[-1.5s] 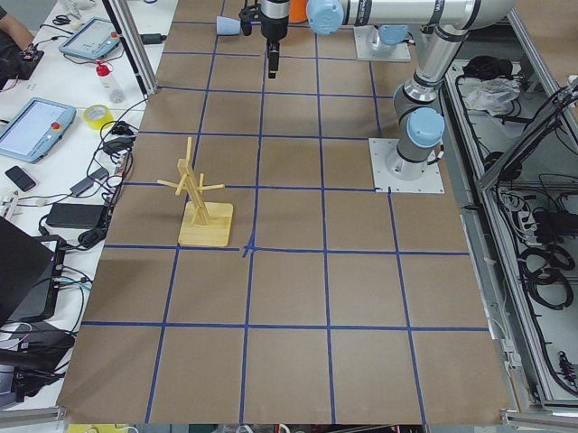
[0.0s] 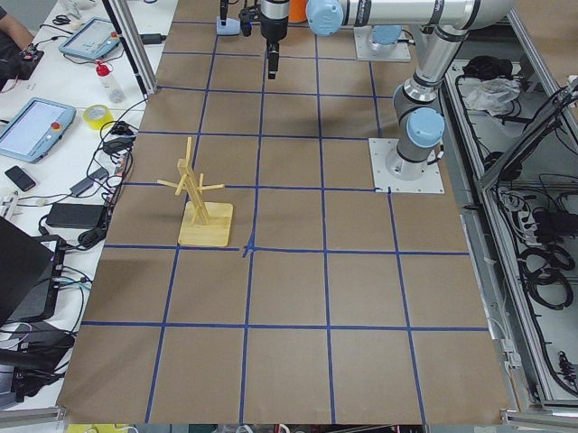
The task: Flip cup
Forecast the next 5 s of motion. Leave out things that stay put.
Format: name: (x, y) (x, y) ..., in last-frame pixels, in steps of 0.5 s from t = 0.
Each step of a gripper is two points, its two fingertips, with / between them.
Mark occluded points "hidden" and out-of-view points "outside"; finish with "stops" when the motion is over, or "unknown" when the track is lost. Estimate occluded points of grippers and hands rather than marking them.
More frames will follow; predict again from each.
light blue cup: (228, 26) (228, 26) (228, 26) (228, 26) (228, 26) (227, 27) (224, 29) (233, 52) (248, 83) (253, 91) (255, 92)
robot's left gripper: (272, 80)/(270, 62) (272, 80)/(270, 62) (272, 83)/(271, 66) (273, 84)/(272, 67) (273, 85)/(271, 67) (271, 85)/(269, 68) (269, 89)/(267, 72) (267, 97)/(264, 78) stops
robot's right gripper: (226, 30)/(227, 18) (225, 36)/(226, 25) (225, 38)/(226, 28) (224, 39)/(224, 28) (223, 39)/(223, 29) (224, 37)/(223, 28) (224, 36)/(220, 27) (237, 67)/(227, 58) (259, 98)/(243, 91) (267, 103)/(249, 100) (265, 100)/(247, 98)

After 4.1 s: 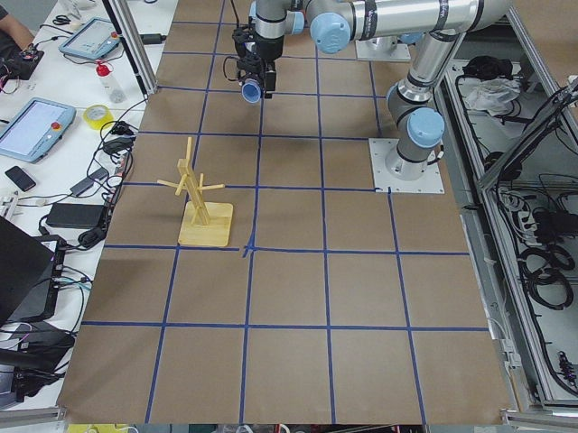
light blue cup: (251, 90) (253, 91) (255, 92) (256, 93) (257, 95) (257, 96) (257, 98) stops
robot's left gripper: (268, 99)/(265, 80) (268, 100)/(265, 81) (268, 101)/(265, 82) (268, 101)/(265, 82) (268, 101)/(265, 82) (269, 101)/(265, 82) (269, 101)/(265, 82) (268, 102)/(265, 83) (264, 105)/(261, 84) (254, 106)/(251, 83) (253, 106)/(251, 84)
robot's right gripper: (263, 100)/(246, 95) (268, 103)/(250, 101) (264, 99)/(246, 97) (267, 101)/(249, 99) (268, 103)/(250, 102) (269, 105)/(251, 104) (269, 102)/(249, 101) (268, 87)/(247, 83) (269, 55)/(250, 47) (278, 19)/(263, 8) (277, 0)/outside

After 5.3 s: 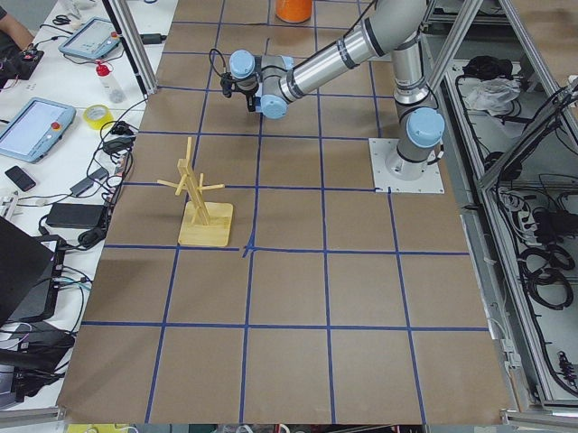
light blue cup: (258, 101) (257, 101) (256, 100) (249, 98) (238, 103) (227, 117) (216, 131) (215, 143) (217, 148) stops
robot's left gripper: (253, 107)/(251, 86) (256, 105)/(254, 84) (257, 99)/(255, 87) (247, 89)/(246, 86) (236, 91)/(236, 90) (217, 102)/(217, 101) (213, 121)/(213, 120) (213, 135)/(213, 134) (216, 140)/(217, 137) (218, 135)/(220, 121) (239, 104)/(241, 86)

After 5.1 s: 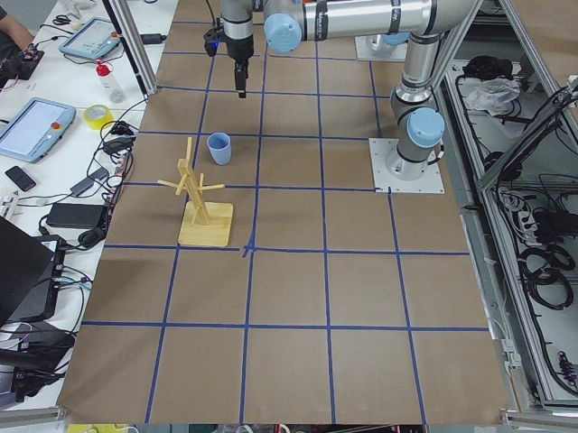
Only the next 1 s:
robot's left gripper: (244, 98)/(245, 80) (258, 83)/(259, 65) (264, 79)/(265, 60)

